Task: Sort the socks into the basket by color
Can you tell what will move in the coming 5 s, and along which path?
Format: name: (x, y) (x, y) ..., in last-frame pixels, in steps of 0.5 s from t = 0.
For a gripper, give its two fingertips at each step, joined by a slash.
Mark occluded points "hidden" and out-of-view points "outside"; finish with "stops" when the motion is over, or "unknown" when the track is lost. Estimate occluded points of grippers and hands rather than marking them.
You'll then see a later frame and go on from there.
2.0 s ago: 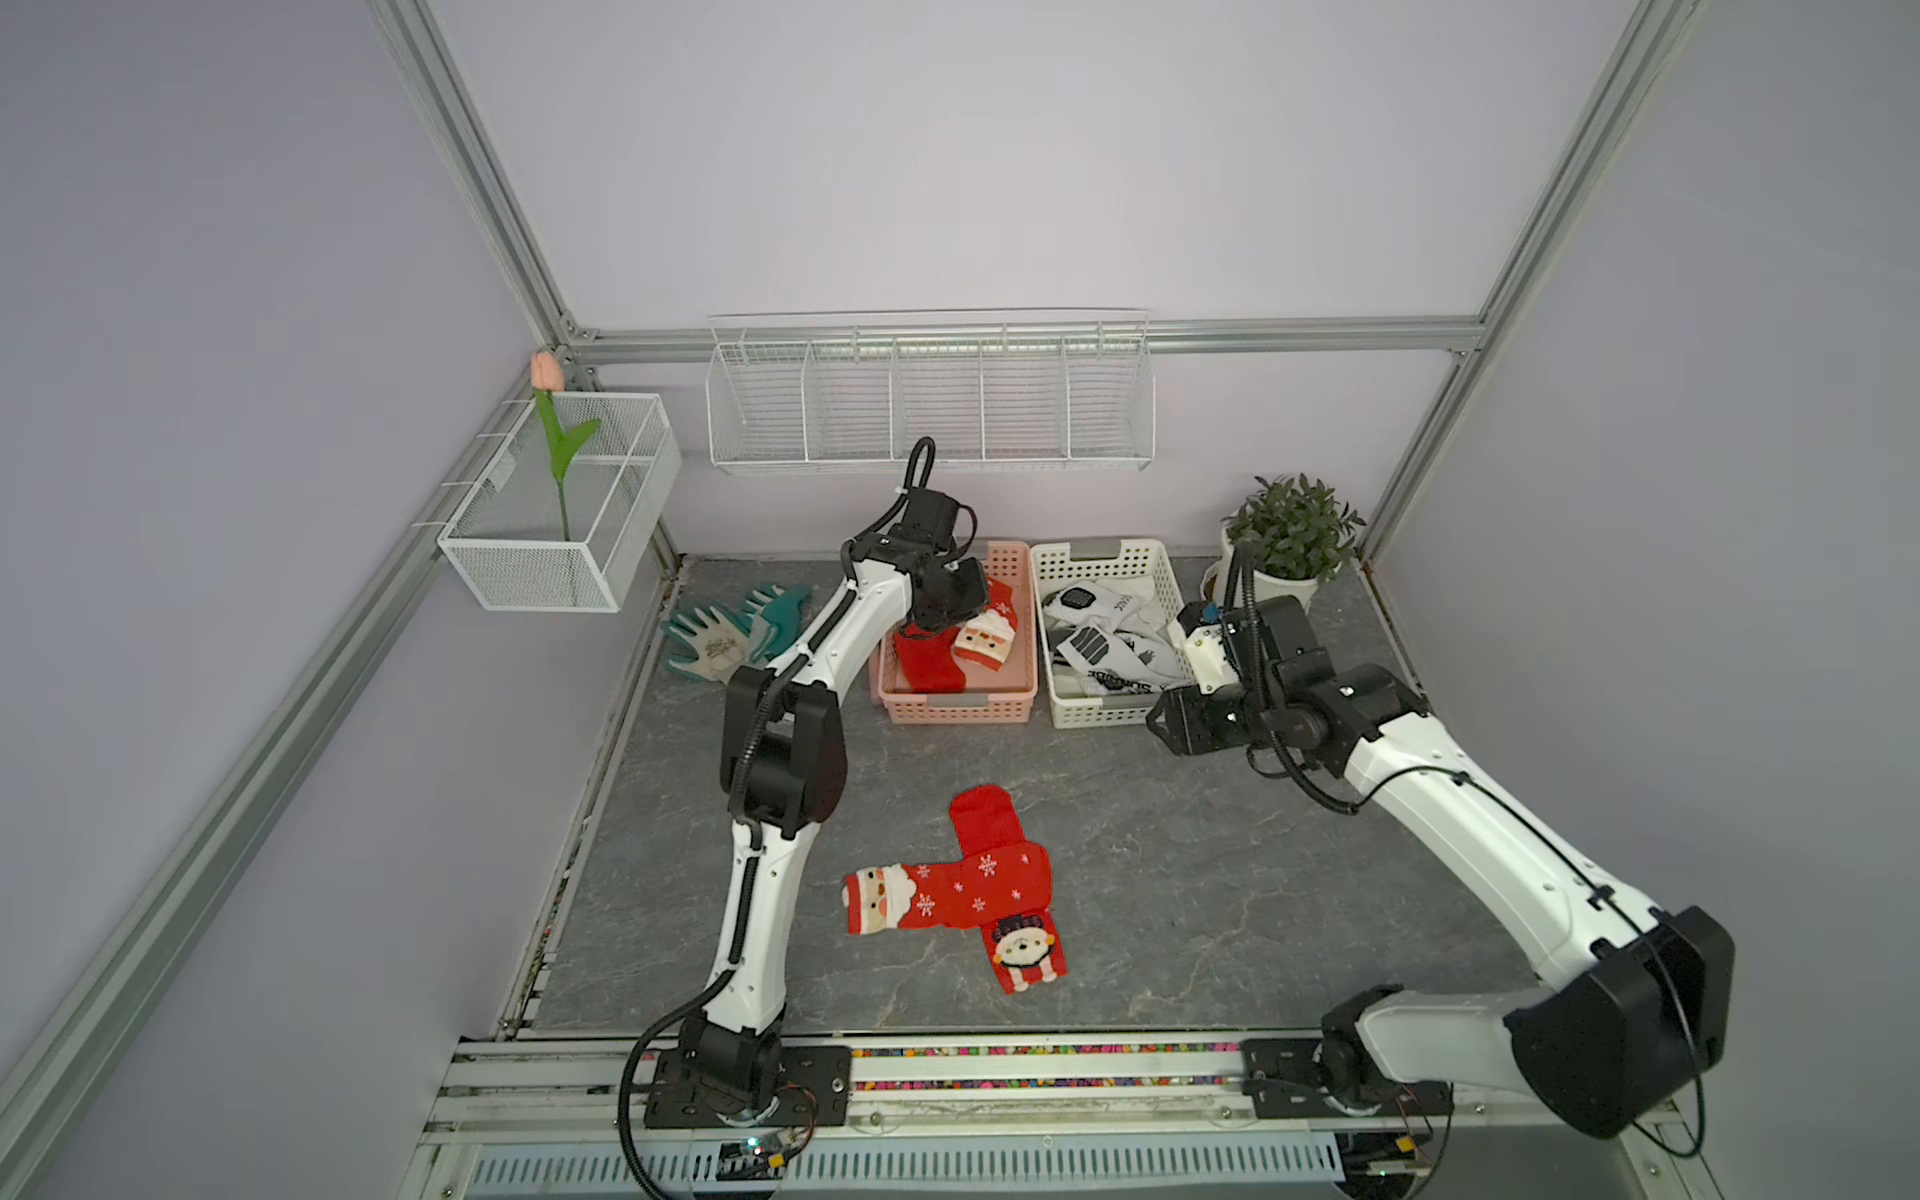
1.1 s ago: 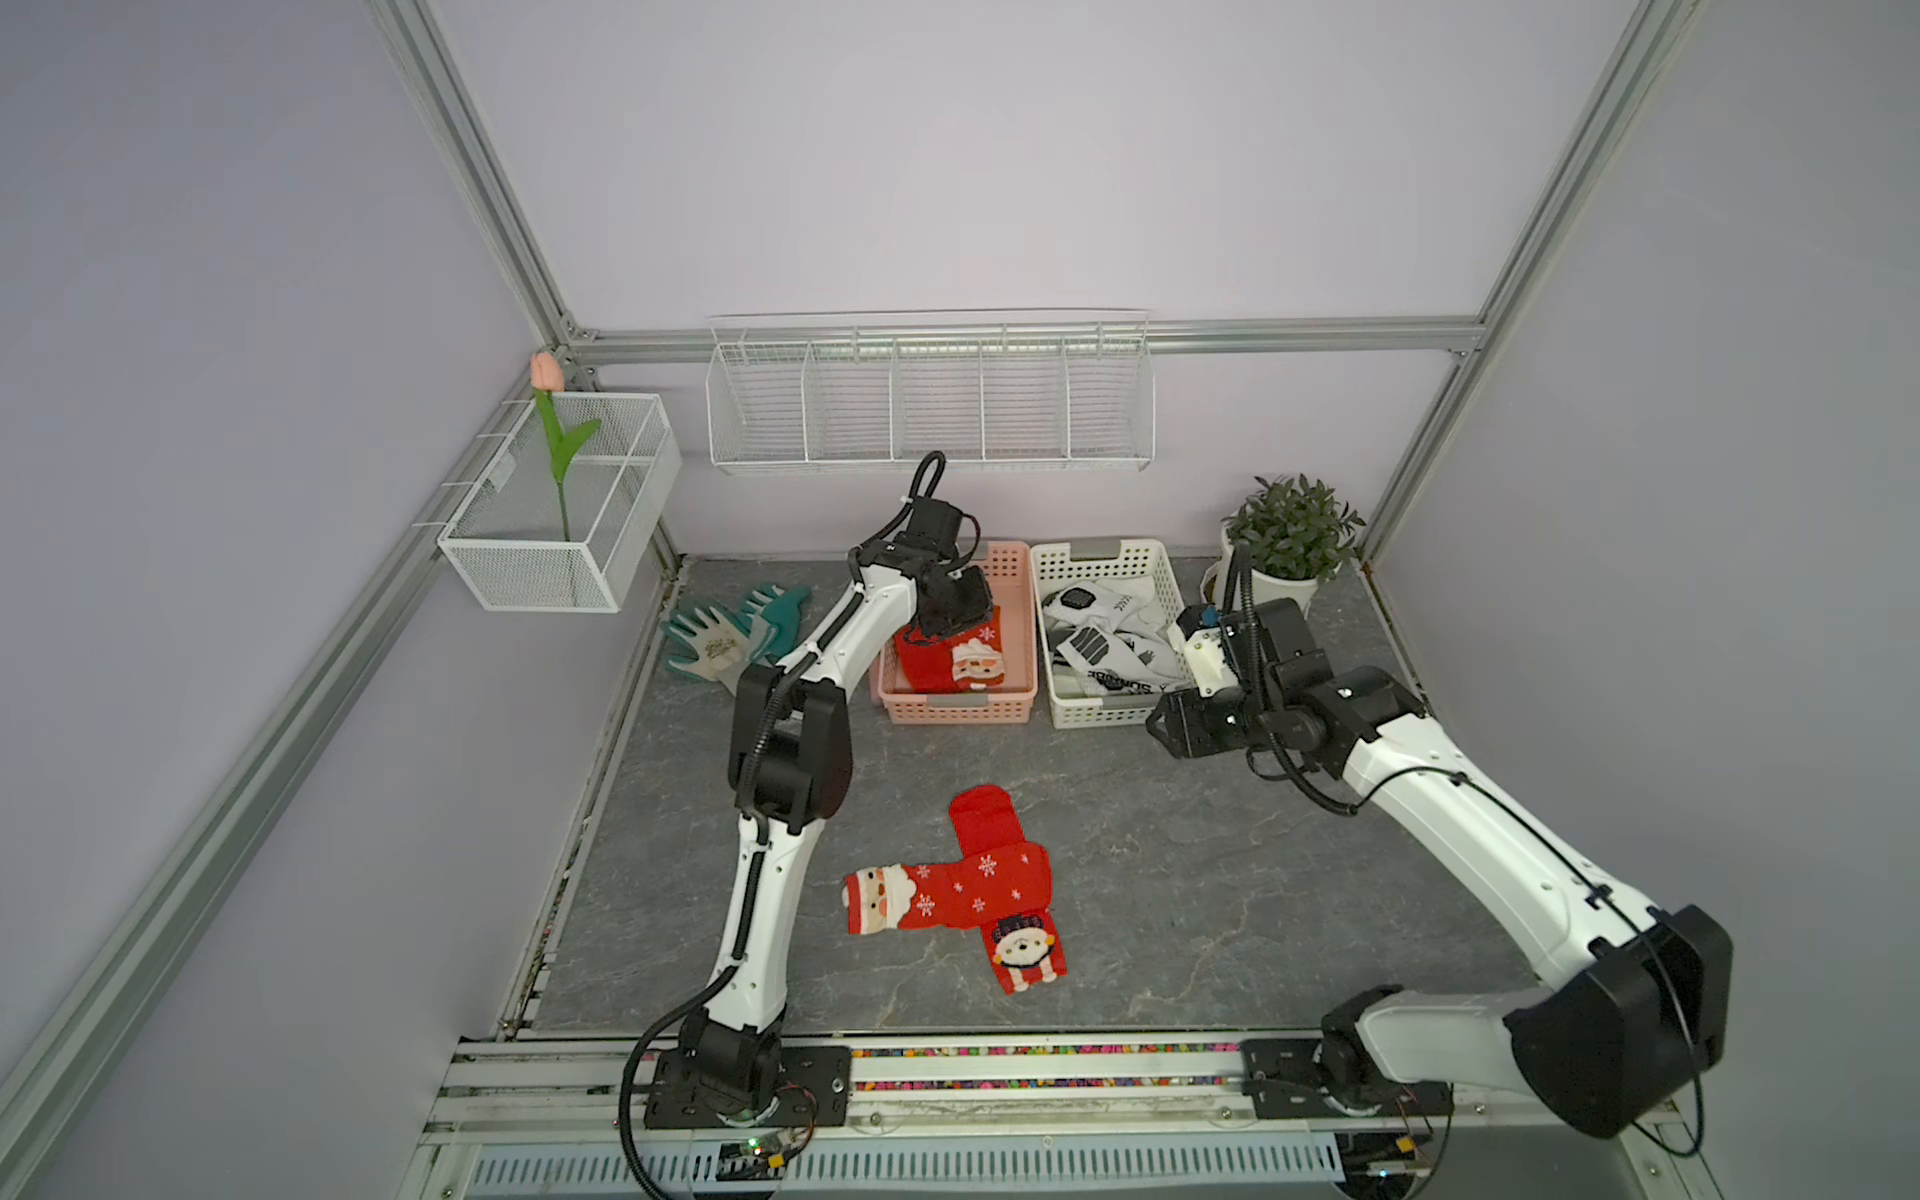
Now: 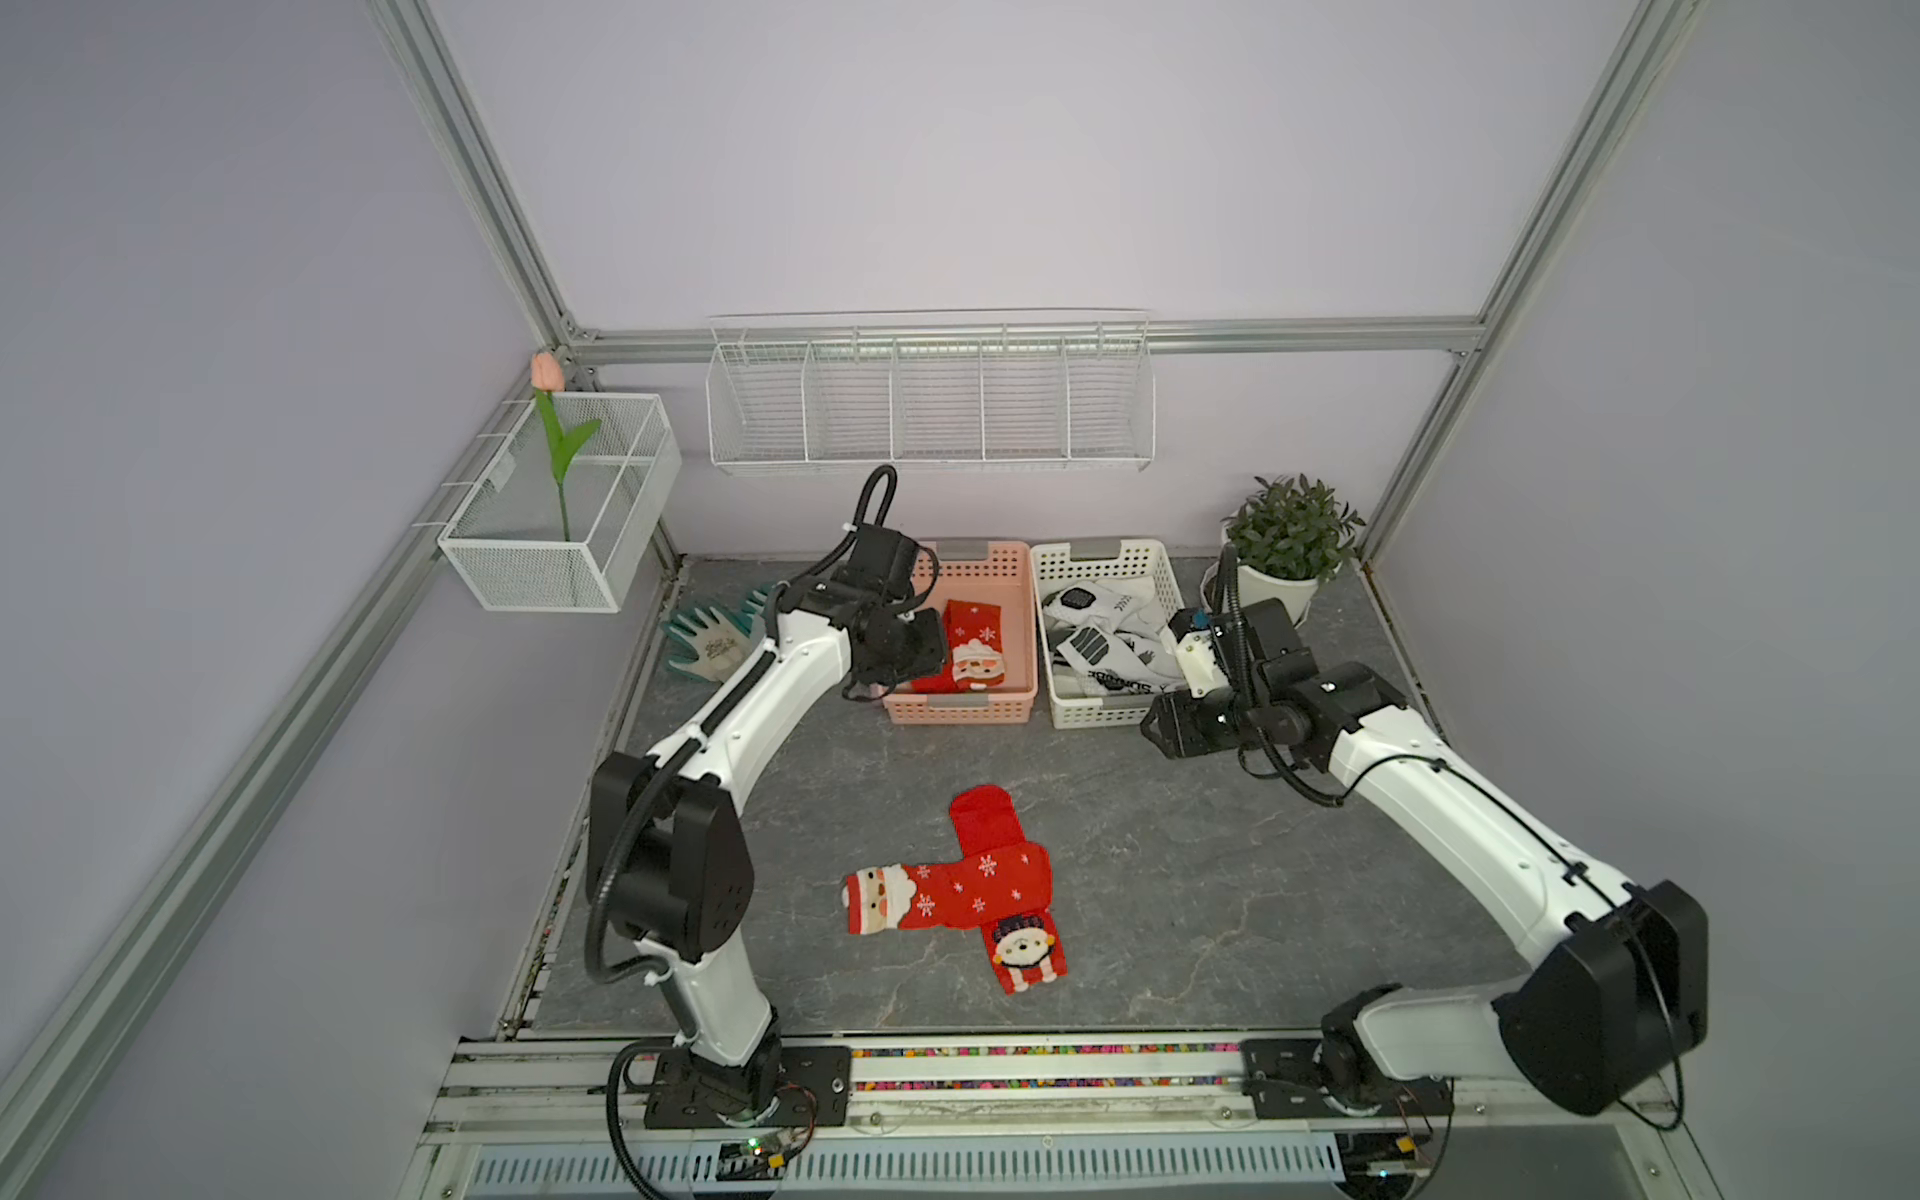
red Santa sock with snowflakes: (951, 891) (951, 891) (951, 891) (951, 891) (952, 890) (957, 886) (965, 877) (983, 842) (984, 806) (992, 773) (990, 723)
robot's left gripper: (924, 667)/(943, 661) (914, 776)/(947, 772) (909, 867)/(947, 863) (917, 887)/(954, 883) (921, 900)/(957, 897) (939, 896)/(958, 895) (951, 882)/(955, 881) (966, 839)/(969, 838) (982, 803)/(985, 803) (1002, 752)/(1005, 752) (988, 701)/(991, 701)

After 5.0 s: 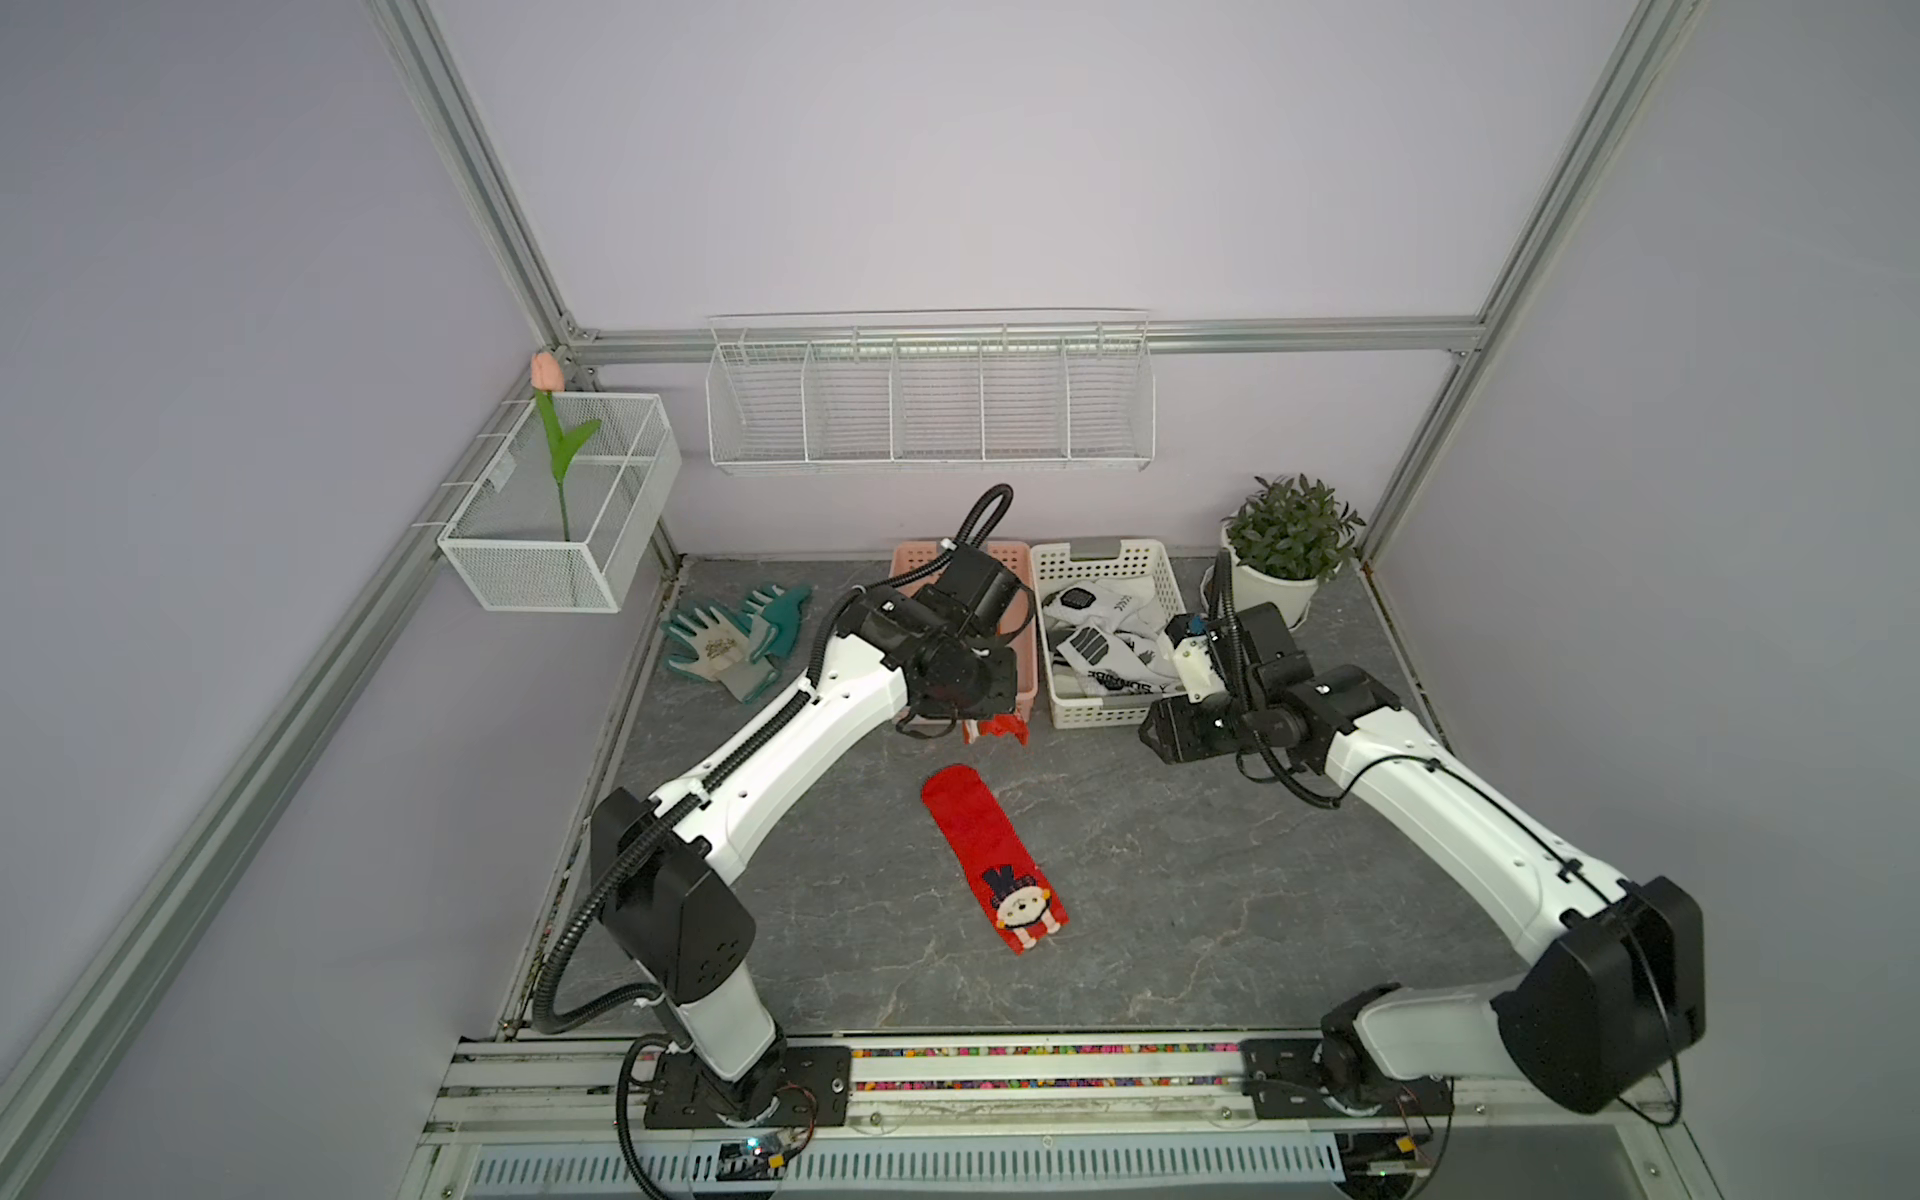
red Santa sock with snowflakes: (990, 723) (959, 674) (946, 646) (954, 634) (967, 625) (965, 635) stops
robot's left gripper: (988, 701)/(991, 701) (966, 645)/(968, 645) (959, 613)/(961, 612) (971, 609)/(973, 609) (989, 591)/(991, 591) (979, 606)/(981, 606) (952, 648)/(954, 647) (927, 648)/(943, 644) (920, 653)/(941, 647) (904, 667)/(926, 661) (904, 708)/(932, 703)

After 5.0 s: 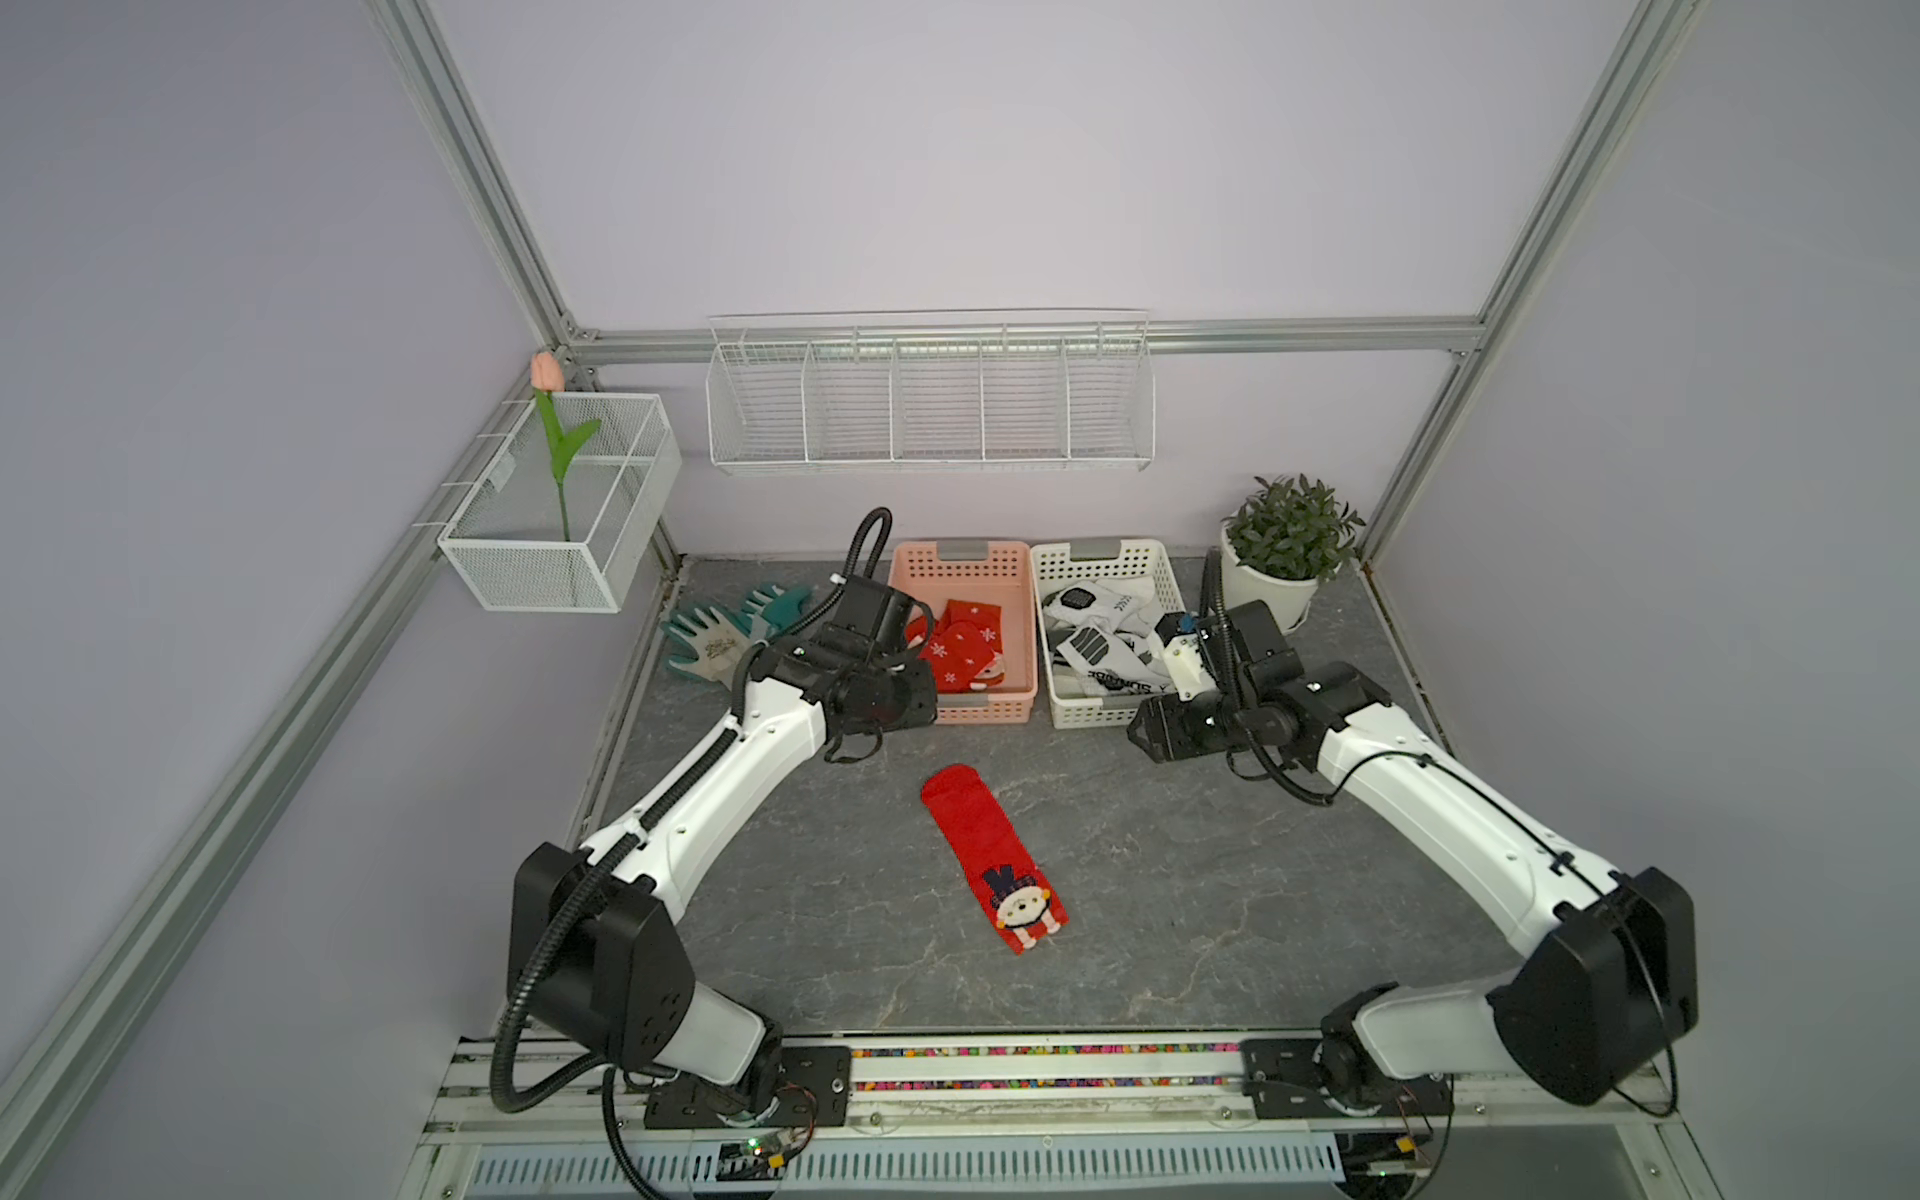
robot's left gripper: (904, 708)/(932, 703) (899, 768)/(932, 764) (905, 810)/(938, 807) (925, 820)/(961, 820) (939, 835)/(975, 836) (950, 842)/(988, 848) (962, 850)/(1001, 858) (970, 856)/(1005, 864) (982, 858)/(998, 861) (988, 859)/(992, 860) (988, 833)/(992, 834)

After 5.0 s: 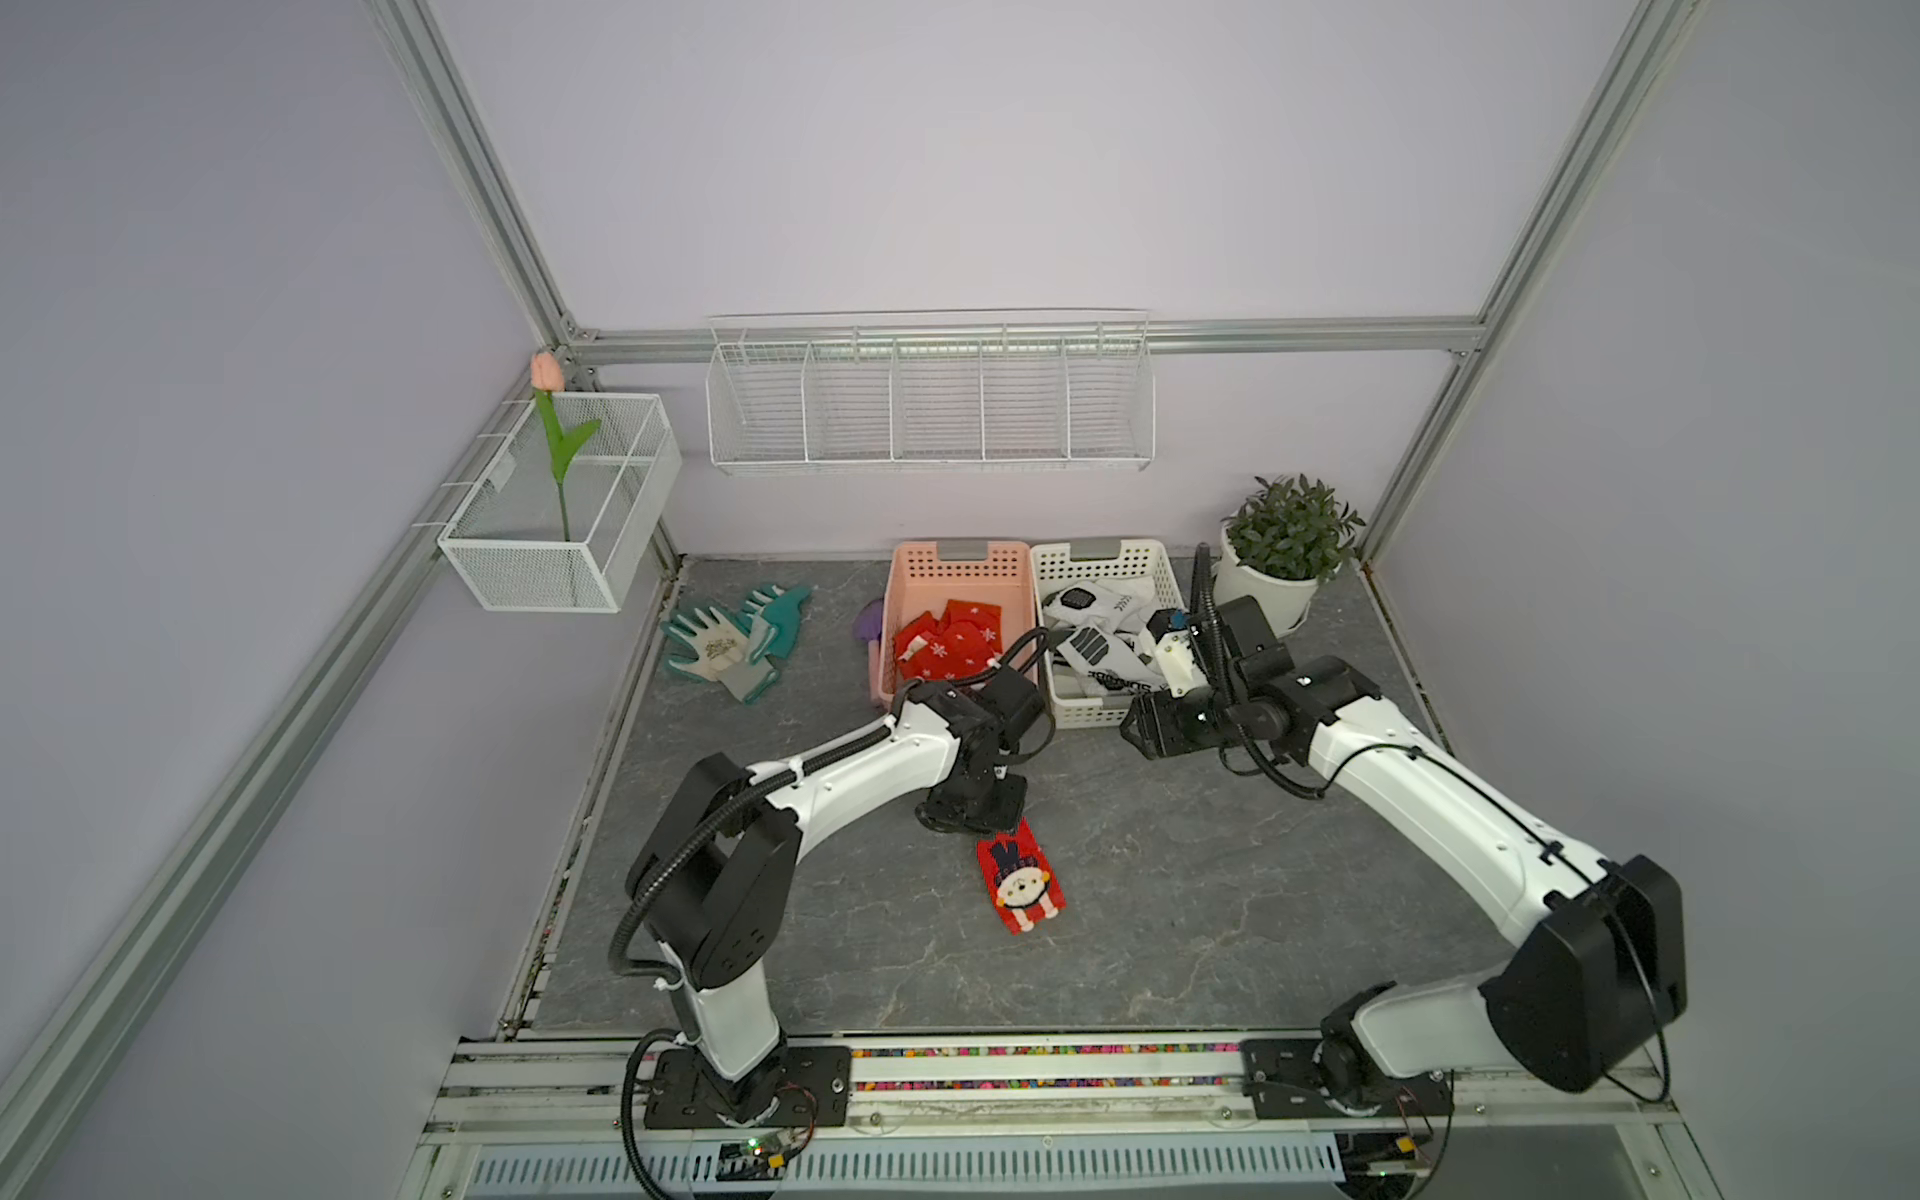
red snowman sock: (1008, 855) (1000, 823) (985, 758) (976, 679) (973, 637) (978, 629) (983, 627) (987, 627) (984, 637) stops
robot's left gripper: (988, 833)/(992, 834) (984, 806)/(988, 807) (976, 741)/(979, 741) (960, 647)/(964, 647) (951, 598)/(955, 598) (956, 595)/(959, 595) (965, 592)/(968, 592) (974, 603)/(977, 603) (981, 628)/(984, 628) (963, 628)/(979, 625) (952, 624)/(981, 619)

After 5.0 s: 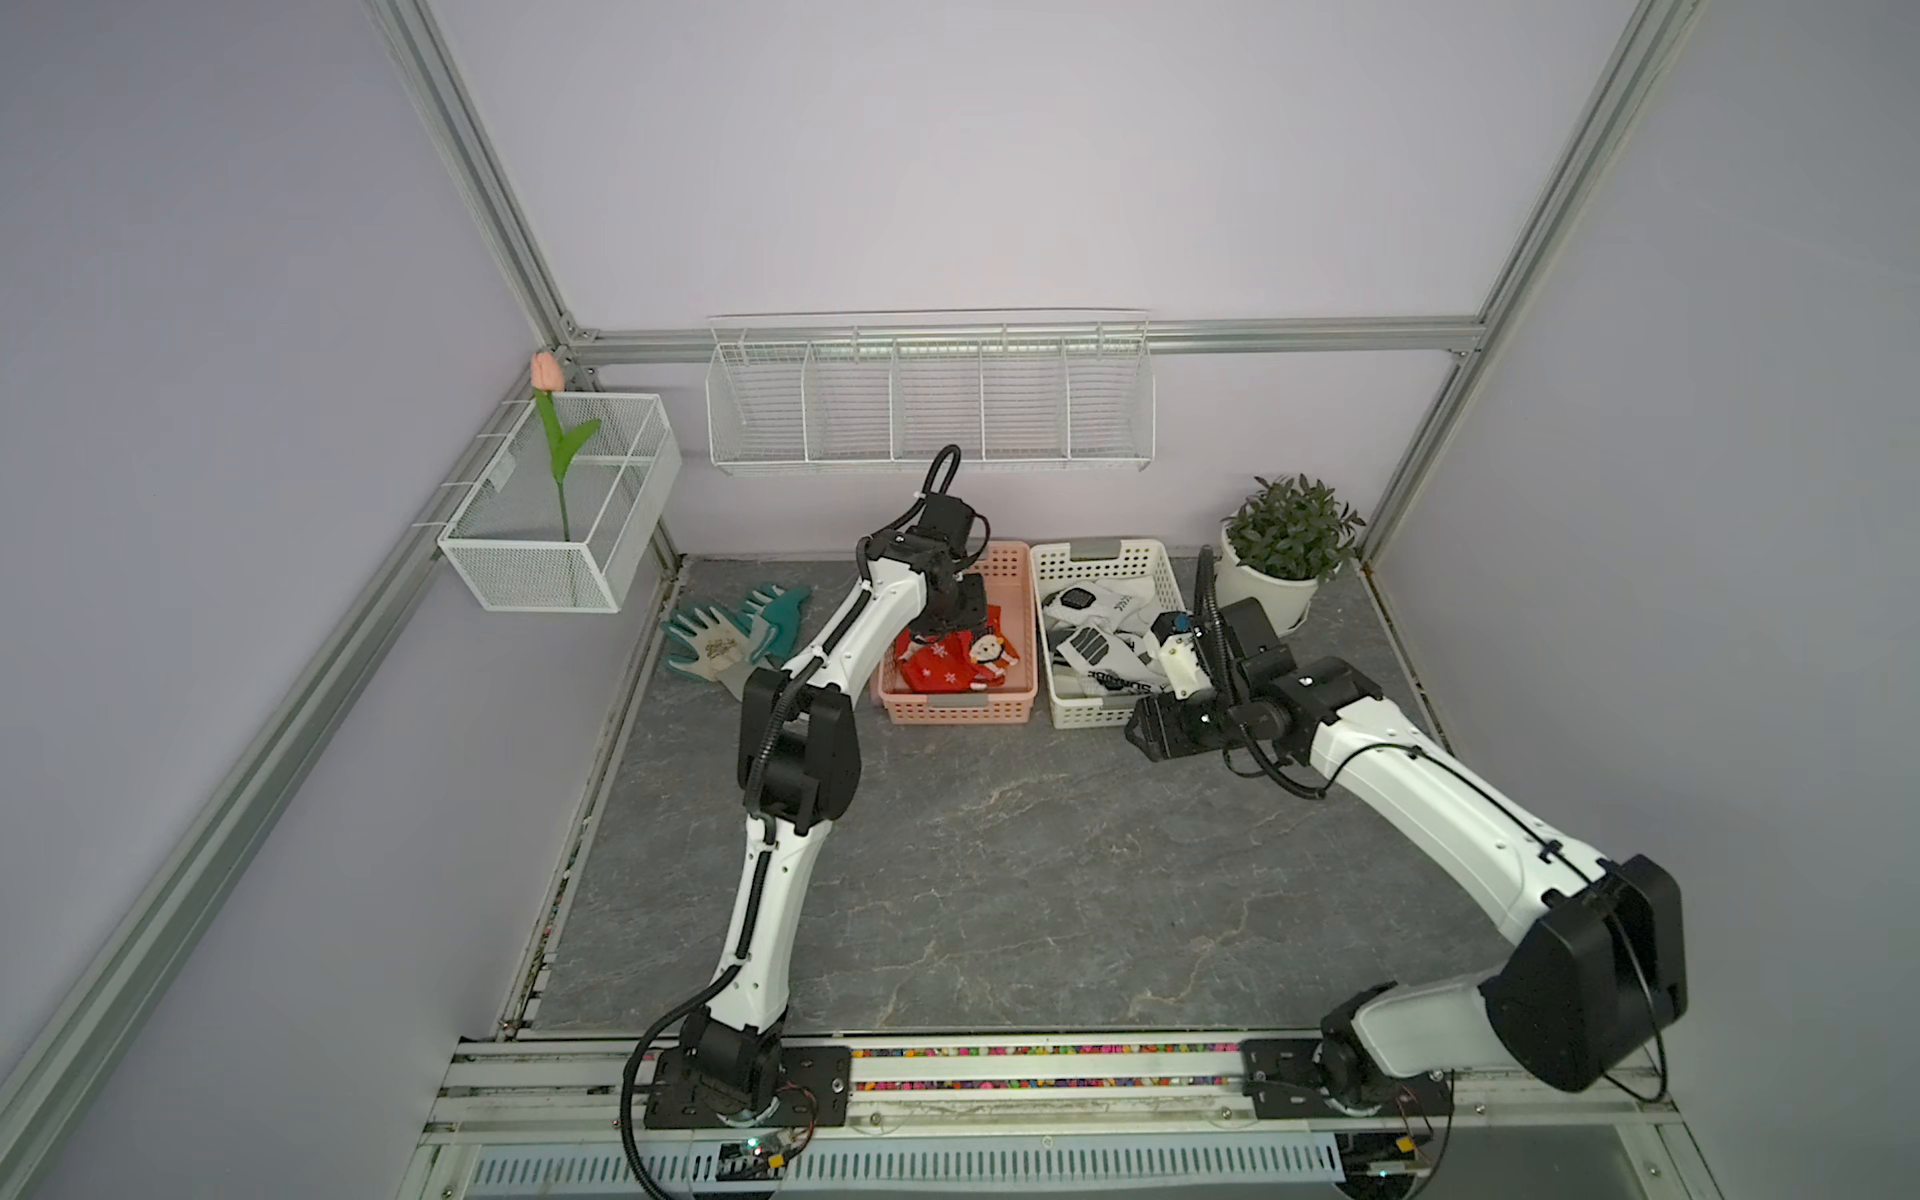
robot's left gripper: (953, 624)/(981, 620) (930, 608)/(966, 602) (899, 629)/(941, 623) (831, 654)/(879, 646) (752, 683)/(831, 666) (710, 730)/(795, 705) (688, 759)/(772, 727) (681, 751)/(757, 717) (685, 743)/(759, 710) (704, 728)/(778, 703) (708, 727)/(782, 704)
robot's right gripper: (1128, 733)/(1168, 725) (1130, 733)/(1170, 725) (1139, 732)/(1188, 723) (1137, 732)/(1199, 720) (1146, 734)/(1209, 723) (1168, 731)/(1235, 718) (1201, 752)/(1271, 739) (1230, 746)/(1304, 739) (1241, 727)/(1314, 725) (1250, 719)/(1321, 719) (1257, 722)/(1326, 724)

